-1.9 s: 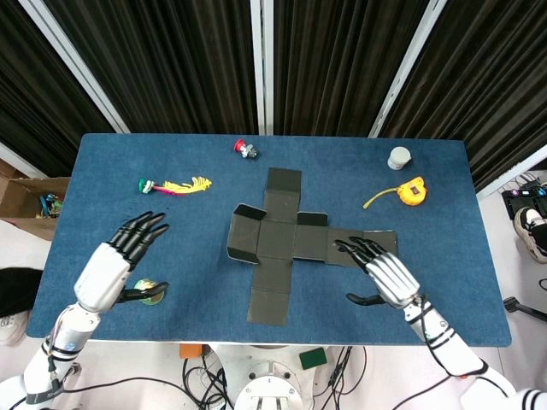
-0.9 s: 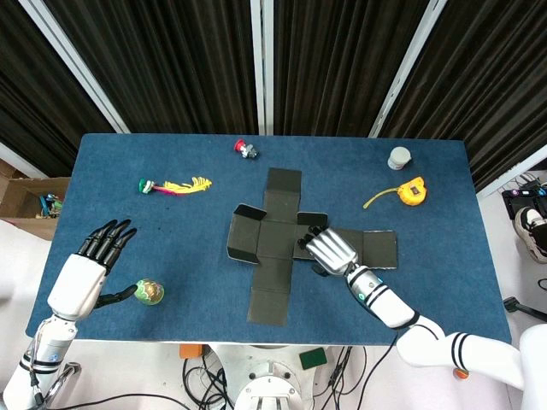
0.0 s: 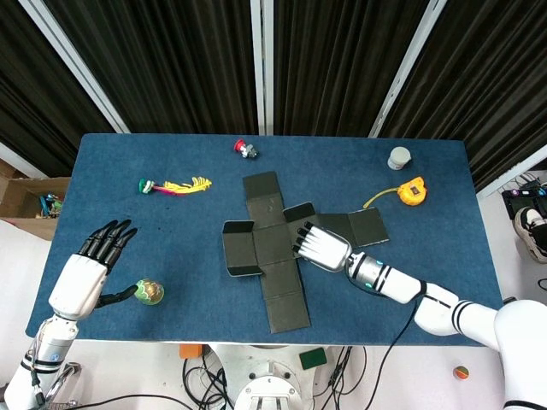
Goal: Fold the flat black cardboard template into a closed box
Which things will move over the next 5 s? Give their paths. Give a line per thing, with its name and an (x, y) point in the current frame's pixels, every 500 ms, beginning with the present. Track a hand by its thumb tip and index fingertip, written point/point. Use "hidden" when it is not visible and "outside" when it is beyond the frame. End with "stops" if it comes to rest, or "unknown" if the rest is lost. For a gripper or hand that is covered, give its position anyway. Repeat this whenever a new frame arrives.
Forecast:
left robot hand: (137, 287)/(137, 229) (135, 287)/(134, 230) (135, 289)/(133, 231) (133, 289)/(132, 231) (132, 290)/(130, 231) (131, 290)/(129, 232) (134, 286)/(133, 230) (157, 268)/(166, 217) (199, 258)/(219, 210) (219, 266)/(236, 215) (247, 270)/(256, 213)
right robot hand: (306, 259)/(294, 249) (303, 255)/(278, 237) (348, 248)/(330, 197) (337, 252)/(320, 206) (332, 254)/(316, 210) (331, 254)/(316, 210) (330, 253)/(316, 211) (327, 254)/(312, 210) (324, 255)/(308, 211) (320, 254)/(304, 212) (305, 250)/(285, 216)

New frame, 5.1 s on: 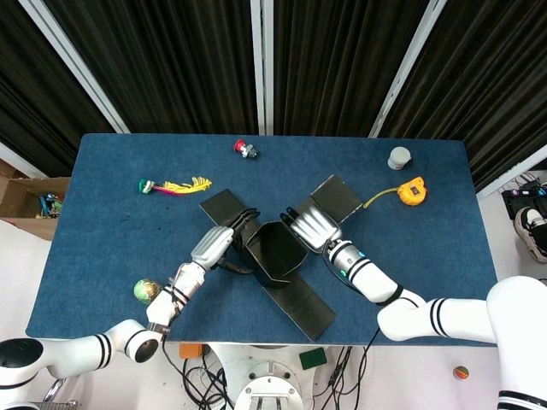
black cardboard box template: (280, 250) (277, 256) (274, 261) (269, 266) (266, 266) (266, 263) (262, 258) (244, 236) (234, 215) (238, 215) (234, 225)
left robot hand: (253, 271)/(260, 213) (246, 278)/(253, 220) (245, 290)/(252, 234) (246, 300)/(252, 248) (248, 304)/(250, 257) (246, 302)/(247, 260) (243, 296)/(242, 258) (225, 276)/(220, 238) (214, 258)/(206, 222) (222, 260)/(213, 224) (231, 272)/(221, 233)
right robot hand: (303, 249)/(281, 217) (287, 251)/(268, 227) (273, 256)/(257, 237) (265, 263)/(248, 243) (259, 268)/(238, 248) (267, 262)/(237, 236) (284, 254)/(249, 218) (326, 239)/(314, 188) (351, 242)/(363, 195) (315, 259)/(328, 233) (294, 249)/(298, 225)

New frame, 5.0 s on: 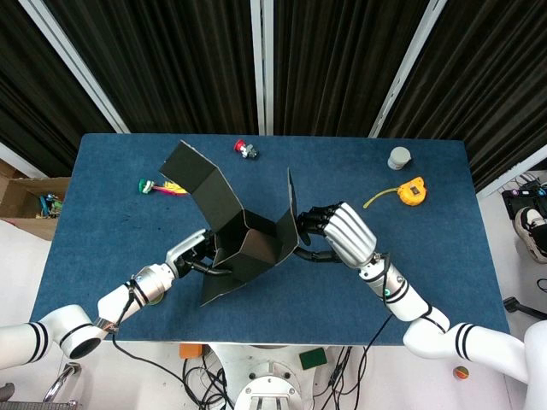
black cardboard box template: (234, 225) (237, 231) (242, 233) (252, 242) (256, 245) (256, 244) (258, 243) stops
left robot hand: (231, 272)/(221, 233) (235, 278)/(229, 238) (236, 284)/(232, 242) (244, 291)/(245, 247) (245, 292)/(248, 250) (245, 293)/(248, 249) (244, 294)/(248, 249) (247, 293)/(250, 246) (249, 293)/(252, 245) stops
right robot hand: (294, 249)/(298, 225) (280, 250)/(264, 223) (280, 266)/(261, 239) (281, 273)/(263, 256) (277, 283)/(259, 268) (275, 284)/(258, 270) (276, 288)/(263, 275) (277, 288)/(266, 276) (275, 288)/(264, 275) (276, 289)/(259, 270) (276, 290)/(256, 270)

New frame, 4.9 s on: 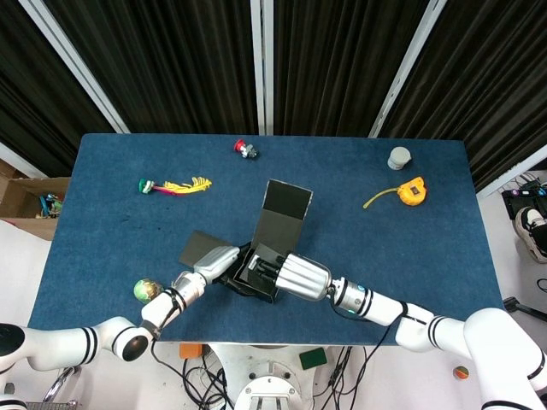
black cardboard box template: (261, 241) (262, 242) (265, 242) (266, 242) (266, 242) (266, 240) (266, 238) (267, 237) (266, 235) (272, 234) (281, 231)
left robot hand: (252, 295)/(254, 245) (252, 296)/(256, 244) (254, 296)/(257, 243) (255, 297)/(258, 244) (257, 296)/(258, 244) (259, 295)/(259, 243) (259, 292)/(258, 242) (261, 290)/(258, 241) (261, 287)/(256, 240) (256, 285)/(258, 243) (250, 285)/(261, 241)
right robot hand: (276, 290)/(256, 268) (275, 291)/(257, 275) (277, 292)/(259, 278) (277, 294)/(260, 279) (278, 295)/(261, 280) (279, 295)/(263, 278) (282, 291)/(267, 275) (284, 291)/(274, 277) (284, 290)/(276, 279) (290, 289)/(280, 275) (296, 284)/(278, 263)

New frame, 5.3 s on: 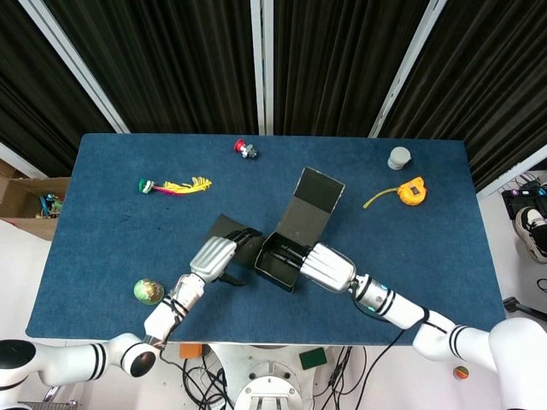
black cardboard box template: (284, 229) (284, 229) (284, 229) (264, 218) (262, 218) (262, 218) (265, 199) (270, 188) (279, 204) (283, 222) (278, 229)
left robot hand: (245, 284)/(262, 234) (223, 272)/(230, 220) (219, 274)/(221, 218) (218, 272)/(217, 214) (215, 274)/(214, 214) (215, 272)/(211, 213) (212, 270)/(212, 216) (216, 303)/(221, 278) (229, 281)/(240, 254) (240, 263)/(252, 237) (247, 269)/(264, 245)
right robot hand: (296, 278)/(270, 253) (344, 299)/(331, 248) (324, 322)/(317, 267) (301, 290)/(297, 237) (309, 272)/(316, 222) (283, 268)/(297, 217) (273, 248)/(296, 207) (284, 237)/(308, 198) (292, 257)/(312, 214) (290, 279)/(306, 233) (286, 284)/(300, 237)

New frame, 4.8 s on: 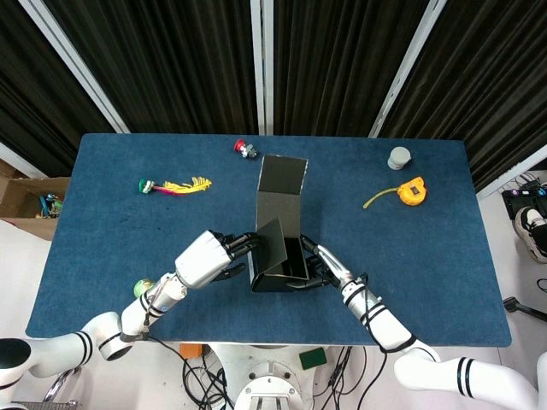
black cardboard box template: (279, 227) (278, 232) (277, 237) (276, 237) (274, 238) (273, 239) (271, 239) (272, 236) (277, 228) (279, 219) (279, 215)
left robot hand: (245, 266)/(261, 240) (249, 273)/(270, 253) (253, 277)/(271, 258) (256, 282)/(271, 264) (257, 285)/(268, 269) (258, 286)/(268, 270) (256, 285)/(266, 269) (255, 283)/(265, 266) (250, 274)/(264, 256) (234, 270)/(252, 242) (225, 270)/(242, 230)
right robot hand: (287, 284)/(301, 237) (285, 284)/(299, 238) (291, 290)/(299, 242) (290, 292)/(298, 243) (290, 295)/(297, 245) (289, 297)/(296, 246) (286, 298)/(295, 247) (286, 295)/(295, 245) (289, 287)/(299, 237) (287, 278)/(301, 227) (286, 275)/(302, 222)

